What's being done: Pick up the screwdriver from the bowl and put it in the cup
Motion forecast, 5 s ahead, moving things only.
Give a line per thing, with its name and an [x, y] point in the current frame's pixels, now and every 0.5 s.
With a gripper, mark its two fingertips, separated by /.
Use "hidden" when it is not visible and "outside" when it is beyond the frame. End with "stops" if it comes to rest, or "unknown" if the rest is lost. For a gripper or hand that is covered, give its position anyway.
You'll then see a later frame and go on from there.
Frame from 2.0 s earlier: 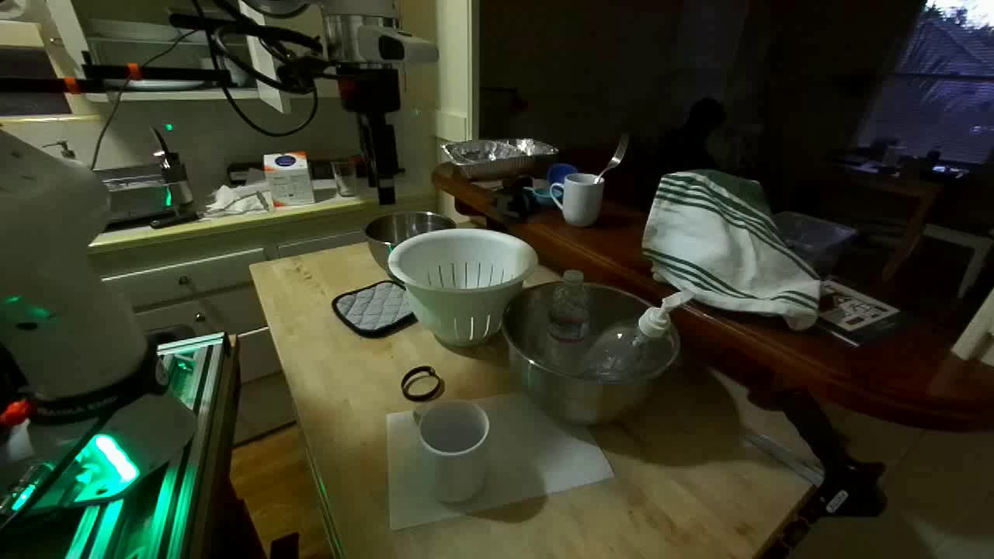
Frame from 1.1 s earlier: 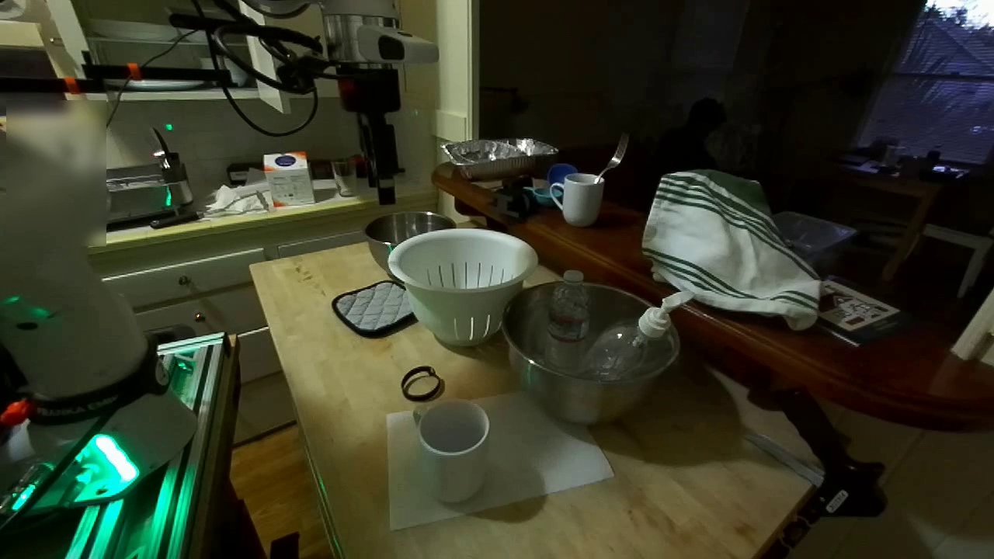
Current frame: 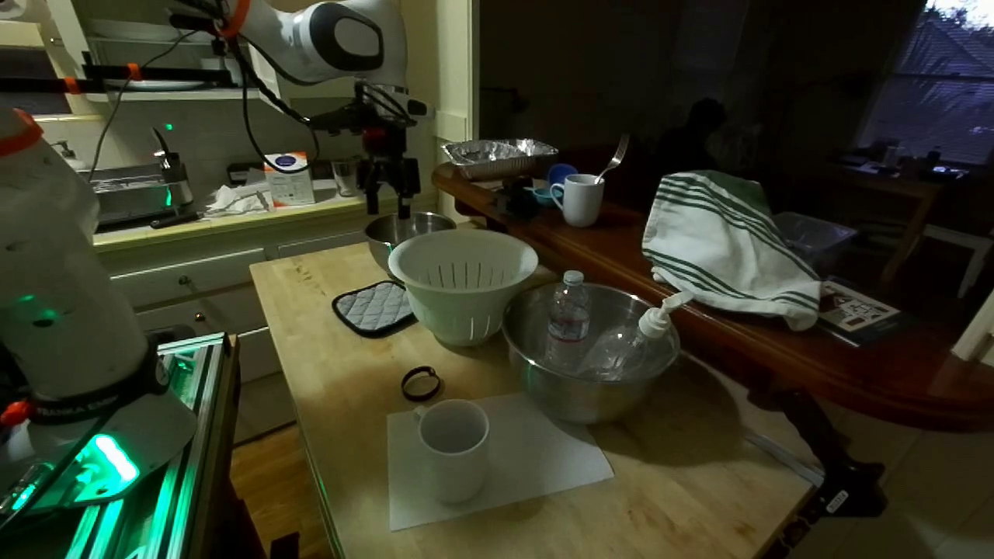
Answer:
black and yellow screwdriver: hidden hidden hidden hidden hidden hidden hidden [412, 212] [411, 174] [415, 158] [417, 152]
gripper: [405, 219]/[375, 215] [415, 215]/[382, 215] [438, 211]/[398, 216] [436, 226]/[397, 229] [446, 230]/[411, 235] [448, 238]/[431, 241] [433, 234]/[429, 234] [413, 195]/[410, 196] [406, 146]/[402, 148] [391, 117]/[387, 119] [392, 114]/[387, 116]

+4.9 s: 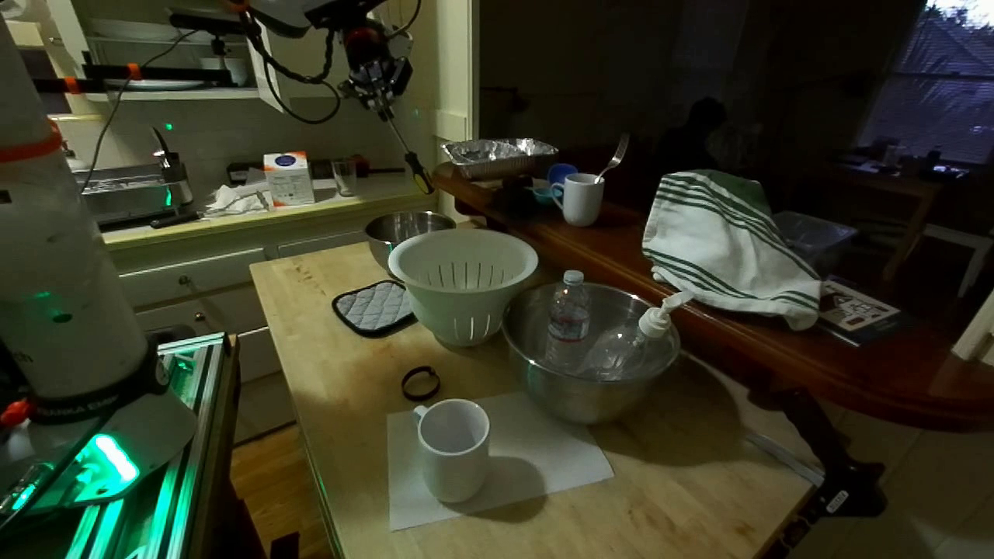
black and yellow screwdriver: [410, 158] [435, 135] [464, 108] [499, 90] [545, 88] [578, 93] [584, 109] [589, 123] [586, 137] [584, 153] [583, 165]
gripper: [391, 113]/[387, 115] [415, 83]/[411, 86] [472, 22]/[469, 23] [492, 10]/[488, 12] outside [591, 37]/[590, 39] [598, 65]/[596, 67] [606, 63]/[605, 65] [610, 76]/[608, 78] [603, 101]/[602, 102] [606, 109]/[605, 110]

